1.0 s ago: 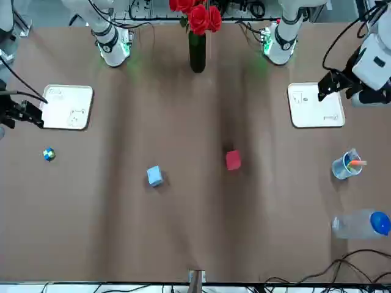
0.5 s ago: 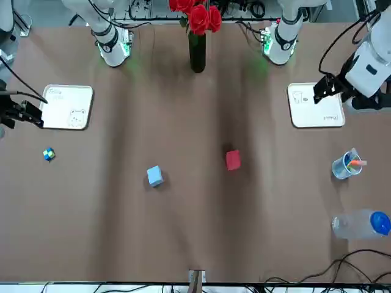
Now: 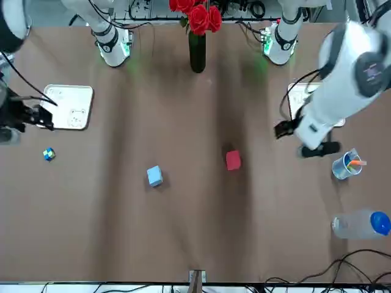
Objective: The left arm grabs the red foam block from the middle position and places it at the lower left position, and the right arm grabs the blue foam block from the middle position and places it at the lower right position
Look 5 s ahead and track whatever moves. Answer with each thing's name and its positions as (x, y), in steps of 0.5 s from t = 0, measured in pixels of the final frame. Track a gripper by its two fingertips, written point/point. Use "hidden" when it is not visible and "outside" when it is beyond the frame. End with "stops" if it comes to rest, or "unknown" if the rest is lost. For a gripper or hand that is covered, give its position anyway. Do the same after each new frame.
red foam block: (233, 160) (233, 160) (233, 160) (233, 160) hidden hidden hidden (274, 144) (305, 122) (317, 111) (317, 107)
blue foam block: (155, 176) (155, 176) (155, 176) (155, 176) (155, 176) (155, 177) (152, 178) (128, 176) (66, 166) (33, 148) (20, 123)
left gripper: (53, 129)/(50, 121) (101, 140)/(100, 131) (145, 157)/(145, 150) (160, 179)/(157, 168) (159, 179)/(157, 169) (159, 179)/(157, 170) (156, 179)/(155, 171) (134, 177)/(133, 170) (74, 167)/(72, 160) (42, 149)/(40, 142) (29, 124)/(27, 118)
right gripper: (277, 138)/(277, 130) (230, 151)/(231, 145) (229, 159)/(230, 152) (229, 164)/(230, 156) (229, 164)/(231, 156) (229, 164)/(231, 156) (235, 162)/(237, 154) (267, 152)/(268, 144) (299, 130)/(299, 122) (312, 117)/(311, 109) (312, 111)/(312, 103)

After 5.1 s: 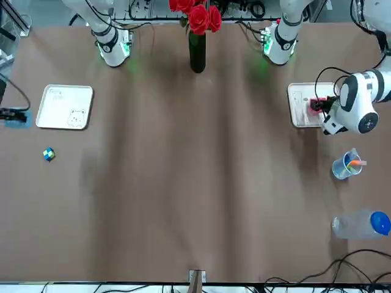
blue foam block: (18, 118) (31, 110) (40, 109) (46, 107) (48, 108) stops
left gripper: (26, 120)/(24, 114) (38, 112)/(36, 105) (46, 109)/(43, 102) (51, 106)/(47, 98) (52, 104)/(46, 96) (49, 107)/(44, 99) (34, 118)/(32, 110) (42, 147)/(41, 138) (38, 143)/(37, 135) (28, 127)/(27, 119) (29, 126)/(27, 118)
right gripper: (312, 109)/(312, 102) (317, 116)/(316, 109) (326, 126)/(326, 120) (331, 131)/(332, 123) (320, 111)/(320, 103) (314, 110)/(313, 102) stops

